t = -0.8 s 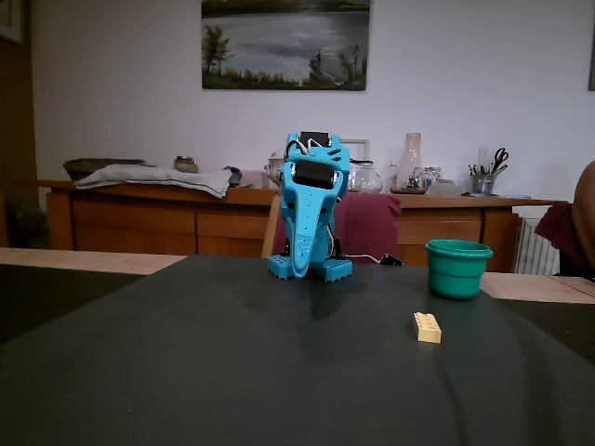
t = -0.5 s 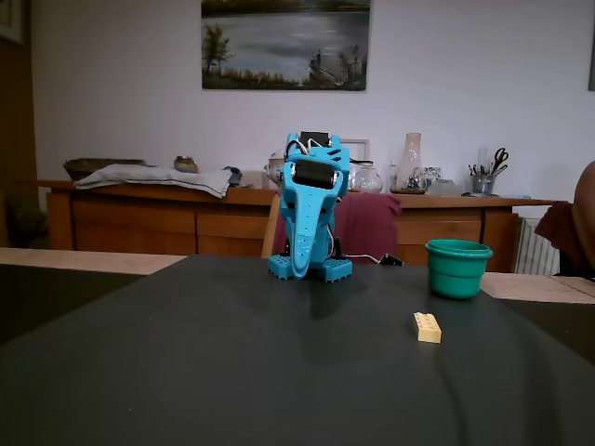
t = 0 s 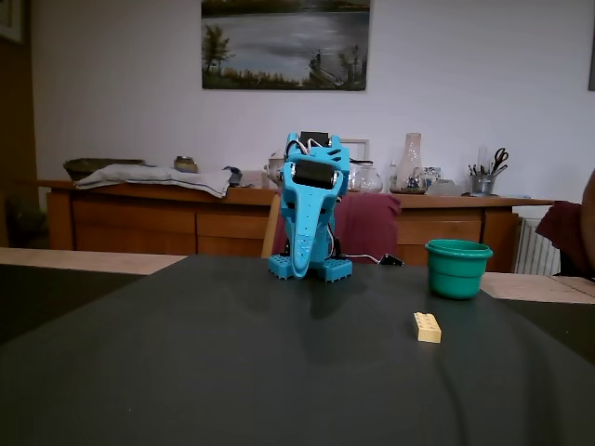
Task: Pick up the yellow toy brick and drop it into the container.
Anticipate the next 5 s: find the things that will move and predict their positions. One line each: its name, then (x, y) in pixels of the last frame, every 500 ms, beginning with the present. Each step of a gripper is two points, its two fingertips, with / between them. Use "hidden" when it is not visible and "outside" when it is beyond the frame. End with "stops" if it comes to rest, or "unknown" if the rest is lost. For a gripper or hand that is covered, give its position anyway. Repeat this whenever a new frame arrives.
yellow toy brick: (427, 328) (427, 328) (427, 328) (427, 328) (427, 328) (427, 328) (427, 328) (427, 328) (427, 328) (432, 291) (439, 244)
gripper: (300, 271)/(300, 271) (300, 271)/(300, 271) (322, 249)/(323, 249) (364, 221)/(364, 220) (379, 243)/(380, 242) (416, 271)/(417, 271) (419, 275)/(456, 272) (393, 322)/(434, 325) (394, 331)/(435, 333) (394, 330)/(404, 331) (431, 248)/(441, 248)

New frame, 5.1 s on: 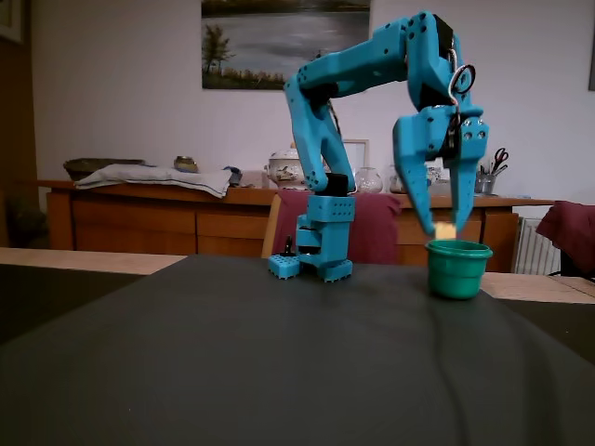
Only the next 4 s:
yellow toy brick: (444, 230) (454, 220) (459, 219) (460, 218) hidden hidden hidden hidden hidden
gripper: (436, 235)/(445, 234) (446, 223)/(454, 222) (450, 223)/(458, 222) (456, 220)/(463, 219) (457, 221)/(469, 219) (458, 219)/(460, 219) (422, 135)/(422, 134) (309, 89)/(309, 89) (288, 191)/(288, 191)

